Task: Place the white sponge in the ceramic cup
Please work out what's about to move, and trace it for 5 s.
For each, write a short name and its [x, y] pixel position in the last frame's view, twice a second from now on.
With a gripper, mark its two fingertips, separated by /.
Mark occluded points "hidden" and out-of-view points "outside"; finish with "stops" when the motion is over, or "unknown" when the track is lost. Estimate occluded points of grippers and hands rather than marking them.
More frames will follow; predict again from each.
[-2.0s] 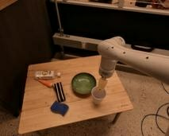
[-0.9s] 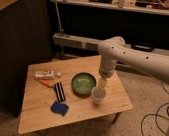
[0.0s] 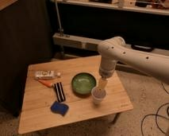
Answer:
robot gripper: [100, 91]/[101, 88] [91, 94]/[92, 90] [83, 96]/[83, 92] [72, 99]/[73, 96] [66, 107]/[67, 101] [62, 114]/[63, 106] [59, 118]/[61, 107] [58, 121]/[60, 108] [59, 121]/[61, 109] [60, 120]/[62, 109] [61, 119]/[63, 110]

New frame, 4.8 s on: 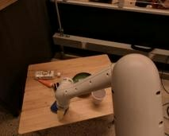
blue sponge: [60, 108] [61, 107] [70, 97] [85, 83] [104, 72] [109, 78] [106, 89] [103, 93] [103, 91] stops
robot gripper: [60, 120]/[63, 110] [62, 116]/[64, 109] [72, 105]/[73, 99] [88, 89]/[89, 85] [109, 78]/[110, 74] [114, 82]/[114, 78] [111, 94]/[111, 89] [108, 98]/[107, 92] [108, 96]/[107, 91] stops

